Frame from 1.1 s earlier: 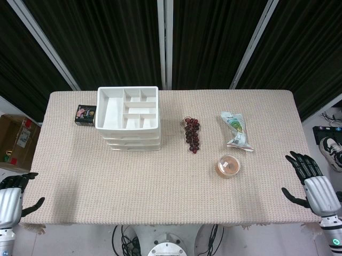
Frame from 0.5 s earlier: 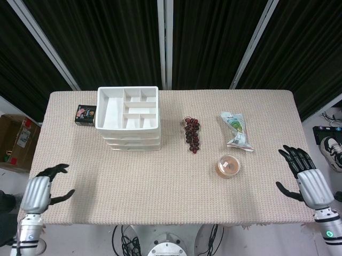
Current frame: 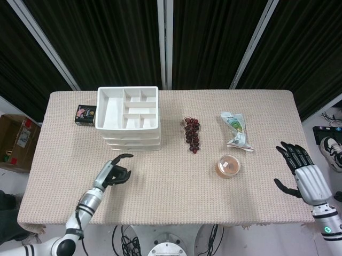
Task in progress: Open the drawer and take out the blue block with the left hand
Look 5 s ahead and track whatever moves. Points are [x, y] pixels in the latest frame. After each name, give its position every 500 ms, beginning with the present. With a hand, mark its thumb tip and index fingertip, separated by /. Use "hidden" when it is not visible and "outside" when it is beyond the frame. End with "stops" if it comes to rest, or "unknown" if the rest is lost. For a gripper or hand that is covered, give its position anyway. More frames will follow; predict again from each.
clear plastic drawer: [133, 133] [133, 133] [133, 133] [133, 132] [132, 132] [131, 135] [131, 139] [131, 139] [131, 139] [132, 142] [133, 150]
blue block: hidden hidden hidden hidden hidden hidden [130, 139] [130, 139] [130, 139] [131, 142] [132, 150]
small green tube: hidden hidden hidden hidden hidden hidden [112, 140] [112, 140] [112, 140] [112, 143] [111, 152]
white die: hidden hidden hidden hidden hidden [131, 142] [133, 145] [133, 145] [133, 145] [133, 149] [134, 159]
small metal key: hidden hidden hidden hidden hidden hidden [135, 142] [135, 142] [135, 142] [135, 145] [136, 155]
left robot hand: [130, 171]/[133, 156] [139, 158]/[139, 144] [139, 155]/[140, 143] [138, 150]/[141, 142] [137, 150]/[139, 142] [135, 156]/[138, 148] [135, 163]/[136, 151] [120, 167]/[122, 155] [123, 160]/[124, 142] [125, 165]/[126, 150] [126, 177]/[128, 162]
right robot hand: [275, 179]/[276, 147] [276, 180]/[278, 147] [277, 180]/[280, 147] [277, 180]/[280, 147] [277, 180]/[280, 147] [276, 181]/[278, 149] [276, 181]/[278, 149] [277, 182]/[279, 149] [281, 182]/[285, 150] stops

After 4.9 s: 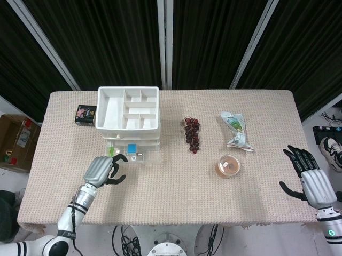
blue block: [132, 149] [133, 154] [133, 154] [133, 154] [133, 154] [133, 154] [133, 154] [132, 152] [145, 164] [162, 185] [160, 189]
left robot hand: [126, 175]/[128, 161] [127, 182]/[130, 166] [118, 181]/[123, 161] [124, 160]/[137, 144] [127, 157]/[139, 146] [130, 158]/[141, 149] [132, 157]/[142, 150] [129, 156]/[140, 145] [143, 169]/[154, 161] [162, 189]/[172, 183] [160, 190]/[169, 181]
right robot hand: [279, 182]/[283, 149] [279, 182]/[283, 149] [284, 182]/[288, 149] [287, 184]/[292, 151] [286, 184]/[291, 152] [285, 184]/[290, 152] [287, 184]/[292, 152] [287, 184]/[292, 152] [286, 185]/[291, 153] stops

